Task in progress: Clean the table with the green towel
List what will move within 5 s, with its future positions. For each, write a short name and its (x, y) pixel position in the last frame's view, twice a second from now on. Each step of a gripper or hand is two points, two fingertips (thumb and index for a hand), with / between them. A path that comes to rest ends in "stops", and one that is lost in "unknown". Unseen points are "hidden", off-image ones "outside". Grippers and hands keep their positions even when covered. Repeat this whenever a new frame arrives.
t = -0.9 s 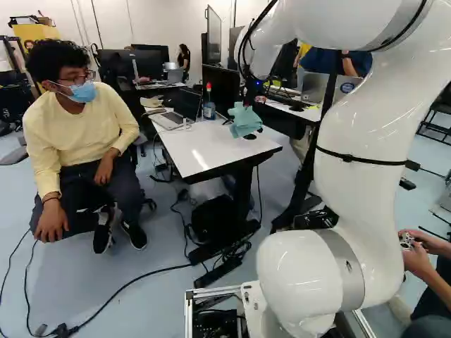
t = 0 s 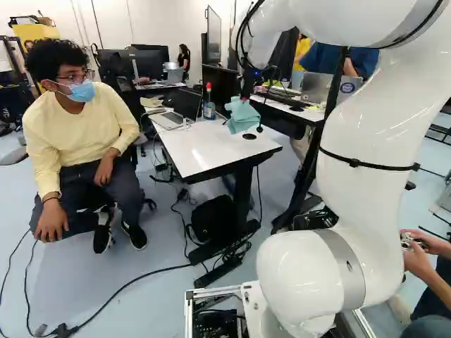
green towel: (242, 115) (235, 119) (227, 119) (218, 118) (209, 119) (202, 119) (198, 120) (196, 123) (195, 135) (195, 144) (195, 144)
hand of person in yellow sweater on the left: (68, 230)/(60, 239) (68, 230)/(60, 239) (68, 230)/(60, 239) (68, 229)/(60, 239) (68, 228)/(61, 237) (68, 226)/(61, 234) (64, 207)/(61, 216) (61, 188)/(60, 199) (62, 188)/(60, 200) (63, 188)/(60, 201) (67, 187)/(65, 200)
robot's right gripper: (241, 101)/(242, 101) (233, 105)/(235, 105) (224, 104)/(226, 104) (215, 104)/(217, 104) (206, 104)/(208, 104) (198, 104)/(200, 104) (193, 105)/(194, 105) (192, 105)/(194, 105) (190, 105)/(197, 105) (180, 103)/(207, 102) (180, 103)/(207, 102)

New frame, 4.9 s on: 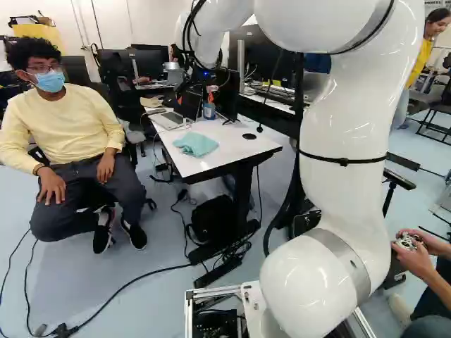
hand of person in yellow sweater on the left: (65, 187)/(63, 201) (75, 185)/(75, 198) (90, 183)/(93, 194) (101, 180)/(106, 190) (105, 180)/(110, 189) (104, 180)/(109, 190) (97, 181)/(101, 192) (87, 184)/(91, 195) (83, 185)/(86, 197) (91, 183)/(95, 194) (99, 181)/(104, 192)
hand of person in yellow sweater on the right: (98, 177)/(101, 183) (105, 172)/(109, 179) (113, 166)/(118, 175) (118, 163)/(124, 172) (119, 161)/(126, 171) (118, 162)/(125, 171) (115, 165)/(121, 173) (111, 169)/(116, 177) (110, 169)/(115, 178) (114, 166)/(120, 175) (118, 163)/(124, 172)
operator's left hand: (416, 243)/(393, 244) (405, 241)/(393, 245) (403, 241)/(394, 248) (397, 244)/(391, 249) (401, 243)/(393, 247) (404, 246)/(394, 250) (405, 252)/(396, 256) outside outside outside outside
operator's right hand: (409, 234)/(397, 234) (408, 234)/(395, 234) (407, 236)/(396, 234) (406, 235)/(395, 232) (406, 232)/(399, 233) (415, 239)/(406, 236) (424, 248)/(415, 243) outside outside outside outside
robot's right gripper: (180, 103)/(207, 102) (180, 103)/(208, 102) (183, 105)/(210, 104) (189, 109)/(216, 108) (197, 115)/(224, 114) (208, 125)/(235, 123) (218, 135)/(246, 133) (225, 144)/(254, 142) (230, 150)/(260, 149) (232, 154)/(263, 152) (232, 154)/(263, 153)

